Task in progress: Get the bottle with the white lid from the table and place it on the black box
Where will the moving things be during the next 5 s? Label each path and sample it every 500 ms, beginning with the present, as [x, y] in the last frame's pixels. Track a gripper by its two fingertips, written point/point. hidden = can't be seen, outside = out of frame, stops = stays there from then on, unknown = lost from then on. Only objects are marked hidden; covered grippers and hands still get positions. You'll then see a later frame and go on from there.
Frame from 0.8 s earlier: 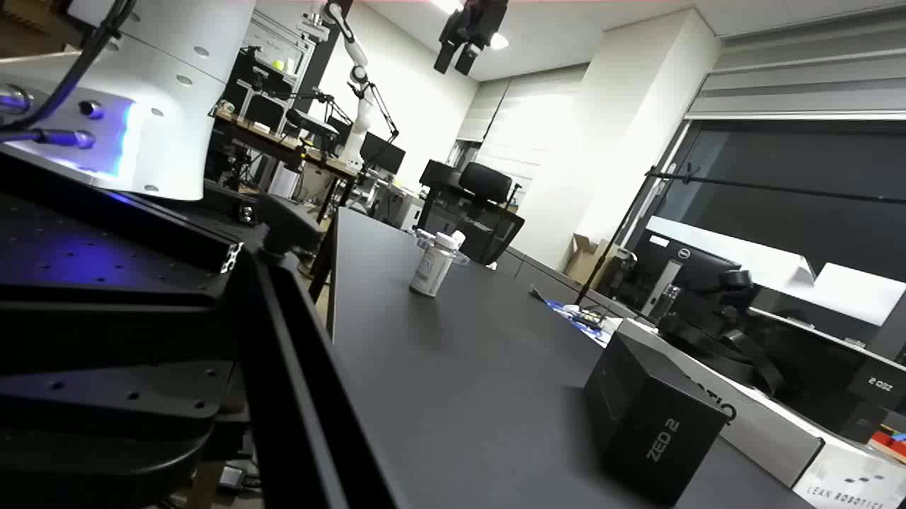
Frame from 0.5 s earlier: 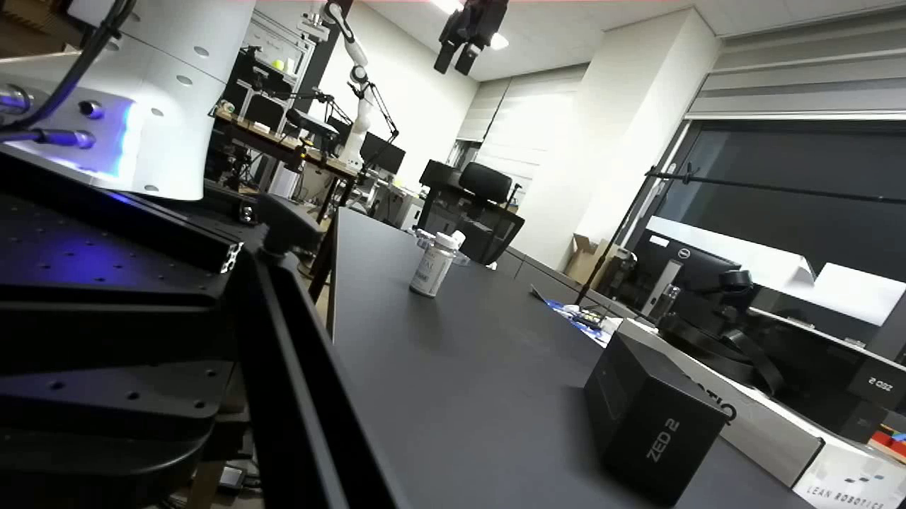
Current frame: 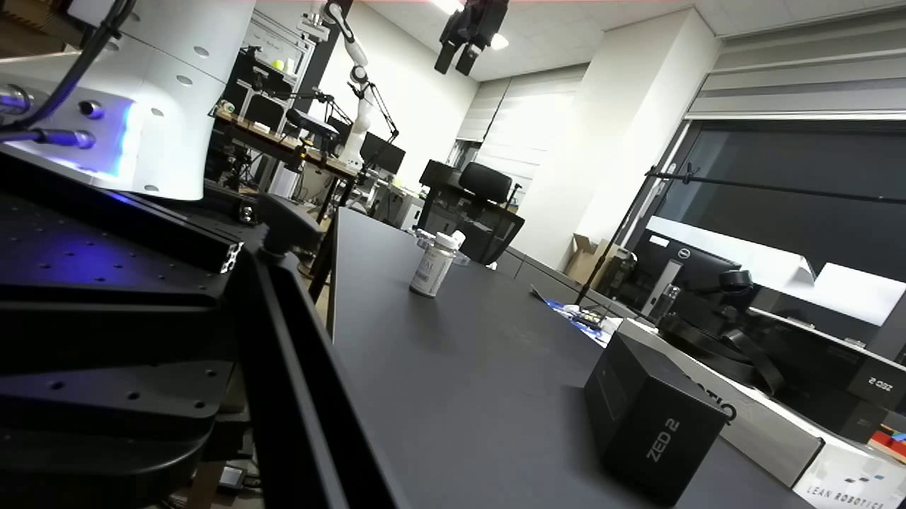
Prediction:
small bottle with white lid: [433, 266] [433, 266] [433, 266] [433, 266] [433, 266] [433, 266] [432, 267] [432, 267] [469, 251] [505, 233] [509, 231]
gripper: [462, 73]/[442, 73] [503, 116]/[486, 118] [494, 173]/[491, 175] [480, 212]/[482, 212] [473, 231]/[476, 228] [459, 243]/[464, 239] [447, 246]/[454, 242] [442, 251]/[447, 248] [473, 236]/[476, 234] [525, 206]/[529, 205] [519, 210]/[522, 209]

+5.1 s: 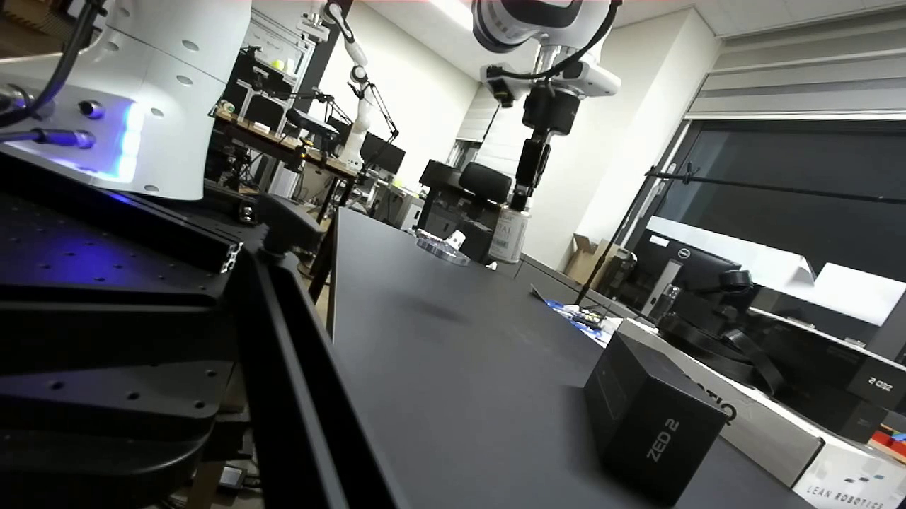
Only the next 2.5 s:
small bottle with white lid: [508, 232] [587, 254] [666, 276] [698, 294] [697, 310] [685, 324]
gripper: [519, 210]/[523, 209] [552, 213]/[555, 211] [675, 244]/[677, 242] [715, 265]/[717, 266] [712, 279]/[714, 281] [700, 298]/[703, 300]

